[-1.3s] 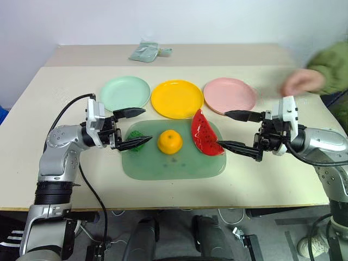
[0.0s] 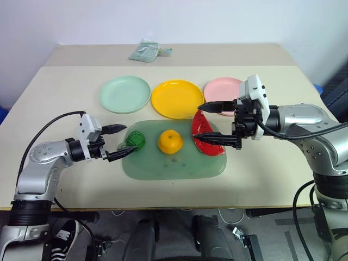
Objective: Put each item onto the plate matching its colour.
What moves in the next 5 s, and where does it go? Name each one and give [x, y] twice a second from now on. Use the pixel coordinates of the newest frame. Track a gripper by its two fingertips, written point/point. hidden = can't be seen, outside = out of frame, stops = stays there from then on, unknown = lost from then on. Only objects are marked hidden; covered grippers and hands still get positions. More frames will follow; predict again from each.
green toy vegetable: [135, 140] [135, 137] [120, 107] [108, 87] [111, 99] stops
orange fruit: [170, 142] [170, 142] [170, 142] [170, 142] [170, 142] [170, 142] [170, 141] [167, 115] [171, 100] [182, 100] [195, 97]
left gripper: [127, 127]/[138, 147] [132, 129]/[142, 143] [119, 103]/[128, 109] [106, 83]/[116, 81] [116, 82]/[129, 84] [142, 87]/[154, 105] [169, 122]/[174, 144] [166, 104]/[176, 122] [165, 89]/[180, 97] [161, 90]/[173, 99] [150, 91]/[157, 110]
right gripper: [197, 108]/[192, 136] [199, 106]/[192, 134] [198, 94]/[186, 119] [196, 82]/[181, 105] [199, 83]/[184, 106] [204, 91]/[192, 115] [208, 102]/[198, 127] [217, 89]/[203, 110] [223, 80]/[205, 99] [220, 83]/[200, 103] [216, 88]/[192, 111]

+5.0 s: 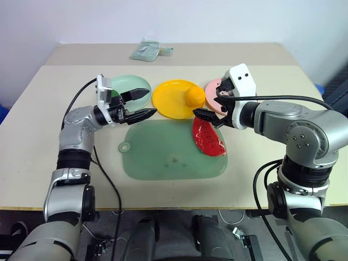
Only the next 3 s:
red watermelon slice: [206, 135] [206, 135] [206, 135] [218, 112] [234, 87] [227, 86] [227, 89]
left gripper: [150, 91]/[157, 110] [150, 119]/[150, 145] [151, 124]/[151, 151] [153, 111]/[158, 136] [154, 98]/[166, 120] [152, 102]/[163, 124] [142, 111]/[151, 133]
right gripper: [216, 88]/[192, 111] [212, 106]/[194, 125] [206, 123]/[195, 134] [218, 107]/[213, 115] [233, 87]/[231, 96] [229, 79]/[223, 83] [218, 77]/[201, 102]

